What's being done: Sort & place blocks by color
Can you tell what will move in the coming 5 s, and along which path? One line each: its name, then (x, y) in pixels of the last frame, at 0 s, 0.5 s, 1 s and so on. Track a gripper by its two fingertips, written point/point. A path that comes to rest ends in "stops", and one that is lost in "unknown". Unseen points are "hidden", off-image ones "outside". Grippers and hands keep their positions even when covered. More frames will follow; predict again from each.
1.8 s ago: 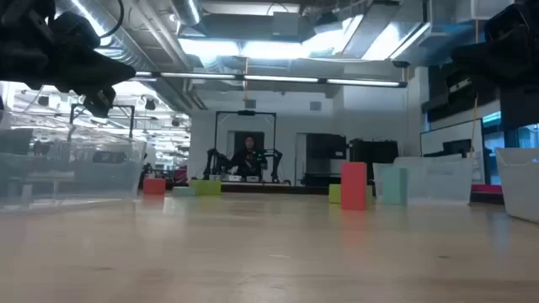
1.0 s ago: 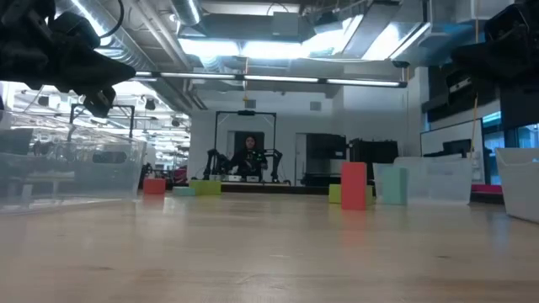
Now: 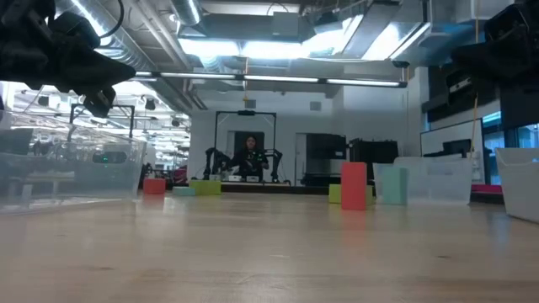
robot's left gripper: (134, 75)/(134, 75) (134, 75)/(134, 75) (134, 75)/(134, 75) (134, 75)/(134, 75) (134, 75)/(134, 75) (134, 74)/(134, 74) (134, 74)/(134, 74) (146, 63)/(146, 62) (164, 61)/(166, 45) (169, 107)/(182, 103) (157, 152)/(176, 153)

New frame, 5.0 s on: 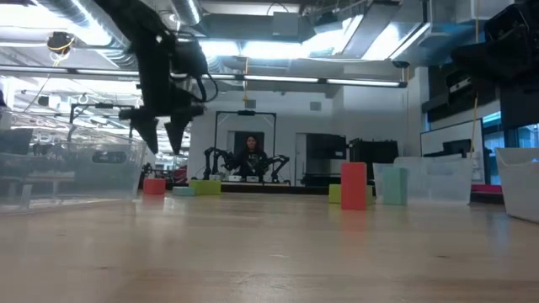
small red block: (154, 186) (154, 186) (154, 186) (153, 186) (161, 151) (171, 115) hidden hidden hidden hidden (46, 179)
robot's left gripper: (157, 152)/(176, 153) (150, 175)/(168, 178) (149, 185)/(166, 187) (150, 185)/(163, 187) (152, 175)/(160, 176) (185, 57)/(190, 50) outside outside (72, 58)/(58, 44) (56, 144)/(34, 142) (57, 186)/(35, 189)

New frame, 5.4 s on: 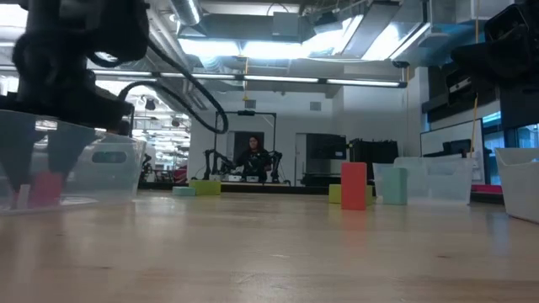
robot's left gripper: (55, 186)/(22, 190) (79, 145)/(50, 142) (142, 37)/(138, 19) outside outside outside outside outside outside outside outside
robot's right gripper: (450, 56)/(448, 58) (450, 56)/(448, 58) (450, 56)/(448, 58) (450, 57)/(448, 58) (450, 56)/(448, 58) (440, 54)/(438, 56) outside outside (347, 77)/(354, 102) (346, 160)/(352, 165) (344, 173)/(348, 174)

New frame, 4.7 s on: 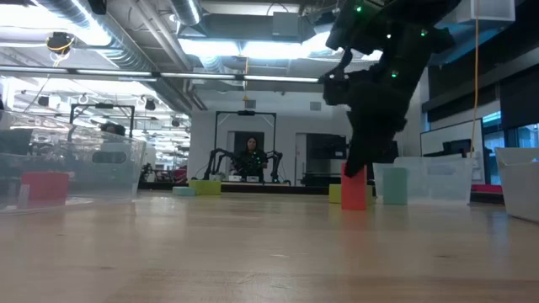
long red block: (354, 186) (362, 180) (342, 83) (301, 19) (292, 4) (291, 3) (290, 1) hidden hidden hidden (120, 0)
robot's left gripper: outside outside (177, 1)/outside (240, 4)/outside (280, 27)/outside (286, 30)/outside (286, 16)/outside (261, 18)/(260, 2) outside outside (129, 2)/outside
robot's right gripper: (344, 174)/(350, 176) (349, 168)/(351, 170) (337, 64)/(340, 77) outside/(302, 8) outside/(300, 1) outside outside outside/(324, 5) outside/(336, 7) stops

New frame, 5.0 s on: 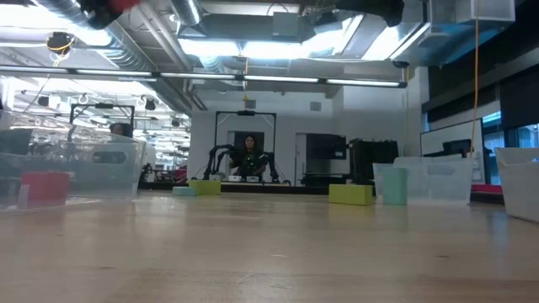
small red block: (44, 189) (44, 189) (44, 189) (44, 189) (49, 188) (60, 188) (67, 188) stops
long red block: (120, 0) (80, 55) (39, 109) (15, 152) (18, 169) (27, 176) (36, 184) (41, 189) stops
robot's left gripper: (129, 2)/outside (53, 72)/(37, 60) (9, 122)/outside (1, 160)/outside (6, 176)/outside (32, 181)/(13, 181) (48, 180)/(21, 182) (69, 115)/(40, 103) outside outside outside

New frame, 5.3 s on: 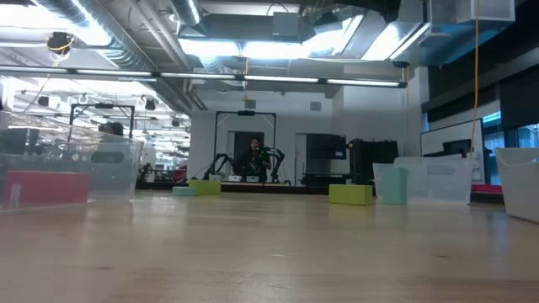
flat red block: hidden hidden hidden hidden hidden hidden hidden (141, 15) (215, 49) (274, 75) (275, 74)
robot's left gripper: outside outside outside outside outside outside outside (185, 28)/(180, 23) (258, 71)/(258, 70) (272, 82)/(273, 81) (273, 83)/(274, 83)
robot's right gripper: outside/(334, 2) outside/(335, 5) outside/(340, 18) outside/(340, 18) outside/(340, 18) outside/(340, 18) outside/(337, 10) outside/(324, 21) (280, 32)/(300, 77) (274, 56)/(293, 92) (279, 67)/(286, 80)

